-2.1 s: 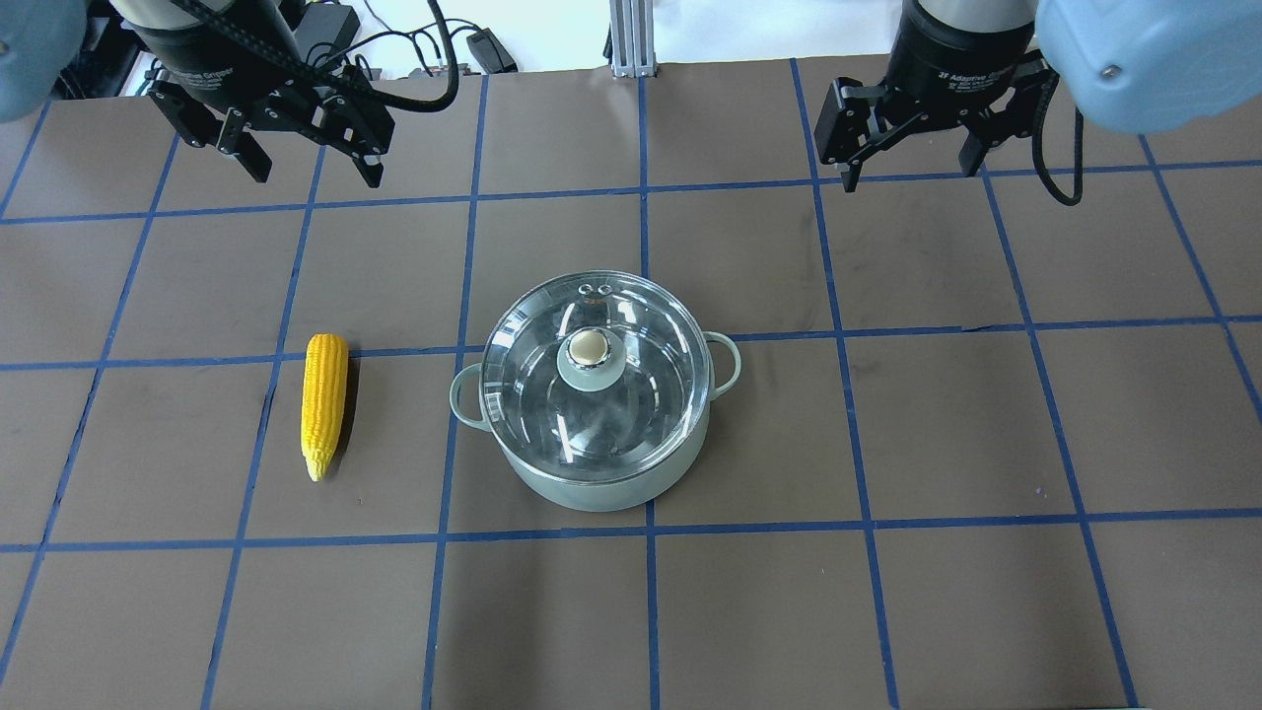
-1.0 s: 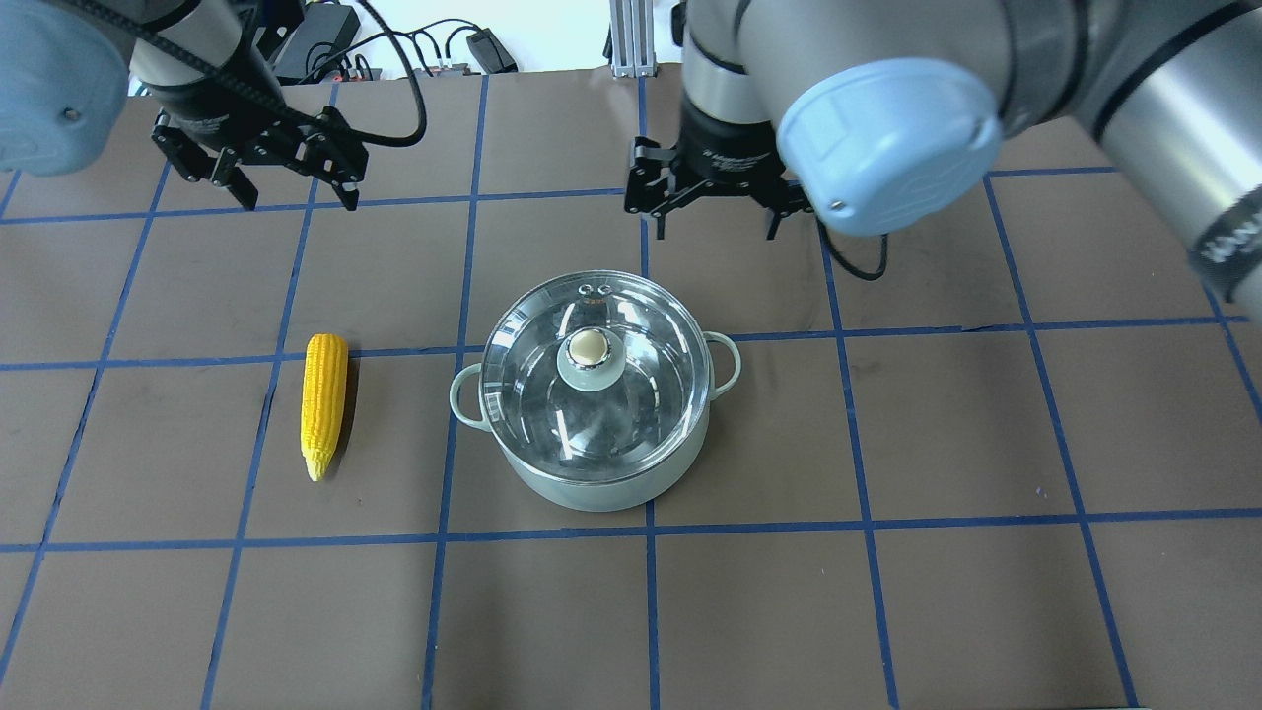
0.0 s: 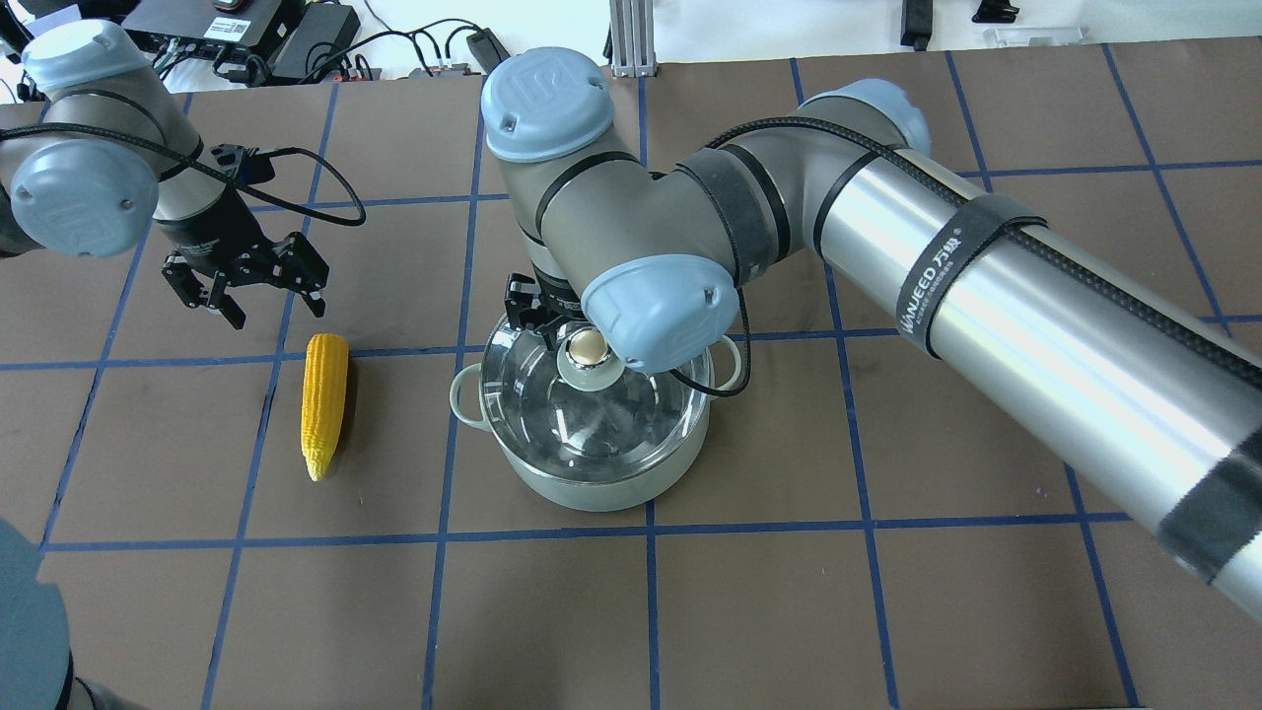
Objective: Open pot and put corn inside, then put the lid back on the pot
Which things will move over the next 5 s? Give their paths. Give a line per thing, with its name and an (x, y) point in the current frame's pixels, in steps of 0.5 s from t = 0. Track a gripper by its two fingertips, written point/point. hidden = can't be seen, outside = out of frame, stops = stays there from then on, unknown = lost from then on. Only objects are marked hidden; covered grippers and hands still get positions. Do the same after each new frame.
yellow corn cob: (323, 404) (323, 404) (323, 404) (317, 402) (305, 379) (297, 329) (439, 334) (547, 363) (583, 371) (592, 381) (610, 387)
glass pot lid with knob: (596, 375) (596, 375) (594, 371) (606, 348) (661, 313) (725, 294) (781, 274) (804, 268) stops
robot's left gripper: (247, 324)/(320, 312) (277, 364)/(345, 352) (290, 380)/(355, 369) (311, 374)/(344, 368) (280, 354)/(315, 348) (278, 281)/(309, 277) (427, 280)/(460, 278) (530, 312)/(563, 307) (567, 325)/(598, 321) (570, 339)/(610, 333) (533, 336)/(613, 325)
robot's right gripper: (559, 346)/(644, 351) (557, 353)/(639, 358) (566, 355)/(620, 359) (567, 323)/(614, 327) (654, 274)/(705, 275) (706, 260)/(759, 260) (758, 240)/(814, 242) (782, 235)/(839, 237) (785, 237)/(840, 238) stops

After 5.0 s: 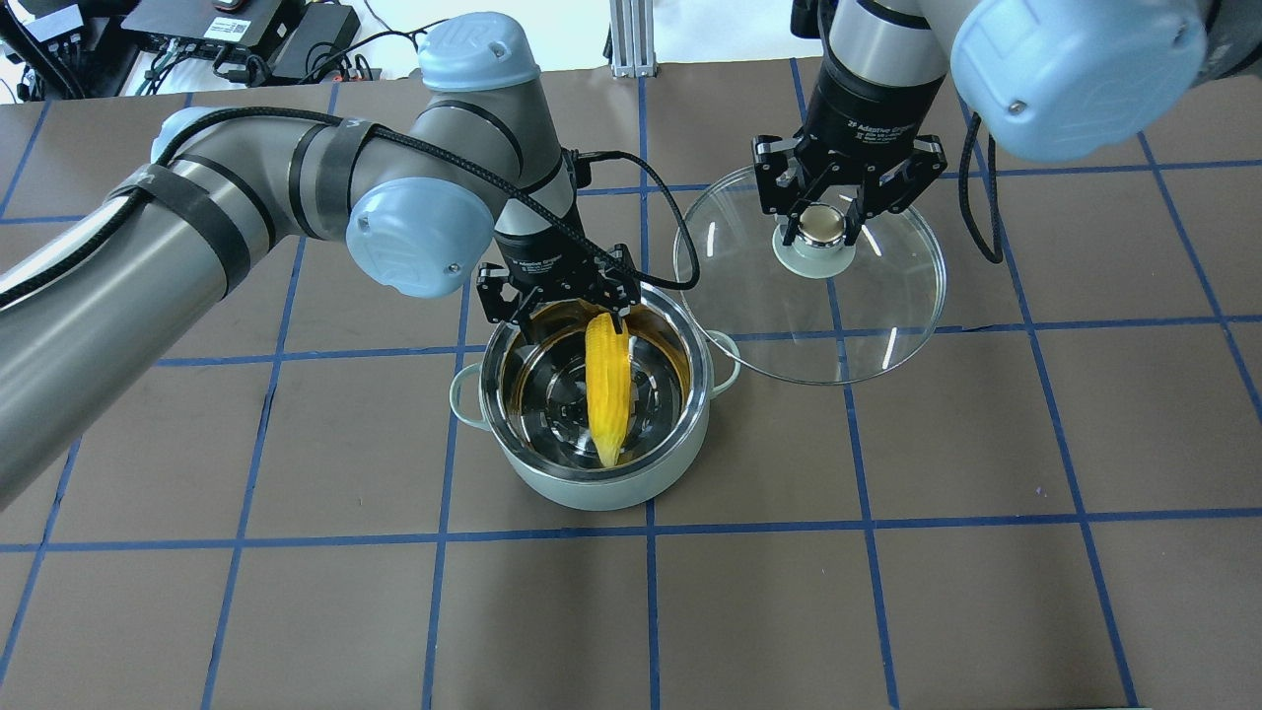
glass pot lid with knob: (810, 268) (775, 280) (719, 300) (624, 340) (586, 364) stops
robot's left gripper: (535, 337)/(615, 327) (463, 249)/(547, 249) (331, 178)/(419, 174) (282, 149)/(379, 144) (276, 150)/(376, 145) (279, 153)/(378, 149) (281, 162)/(380, 157) (286, 178)/(384, 174) stops
robot's right gripper: (790, 241)/(845, 242) (779, 245)/(833, 249) (696, 267)/(749, 274) (583, 314)/(633, 318) (564, 340)/(612, 344) stops

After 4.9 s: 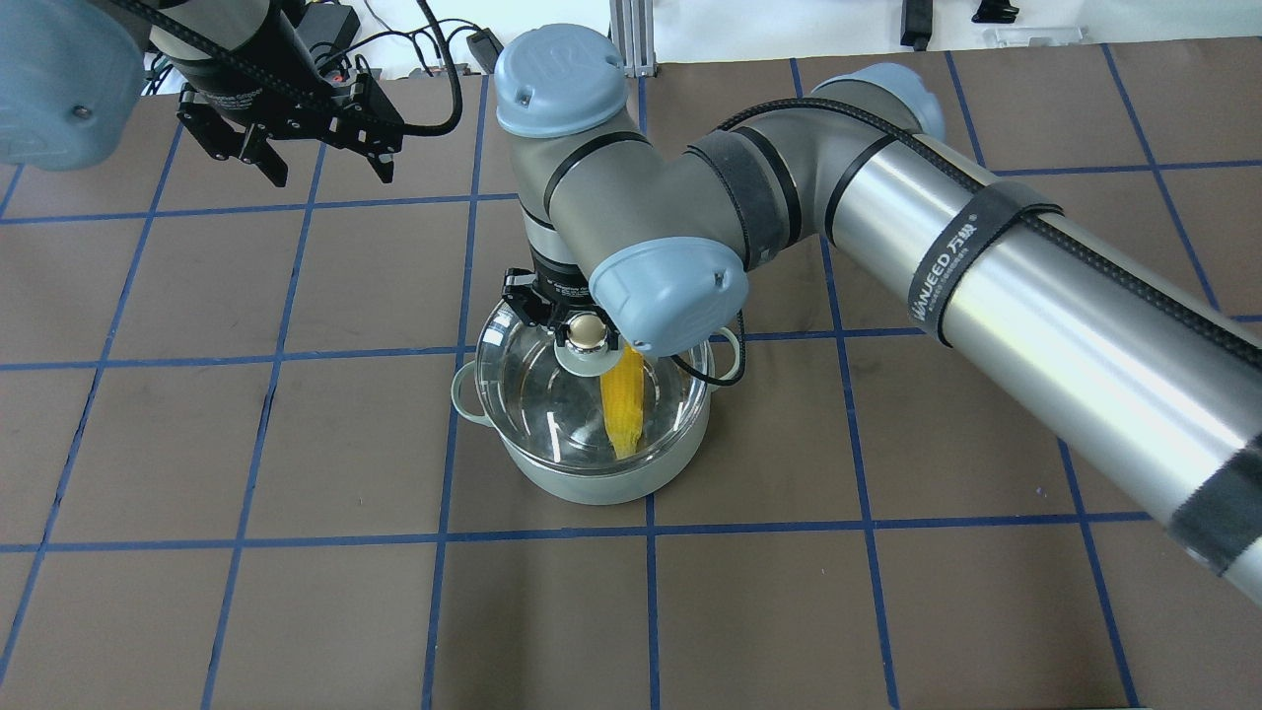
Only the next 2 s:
robot's right gripper: (568, 342)/(614, 345) (560, 339)/(624, 343) (594, 272)/(684, 276) (761, 206)/(866, 202) (818, 181)/(929, 176)

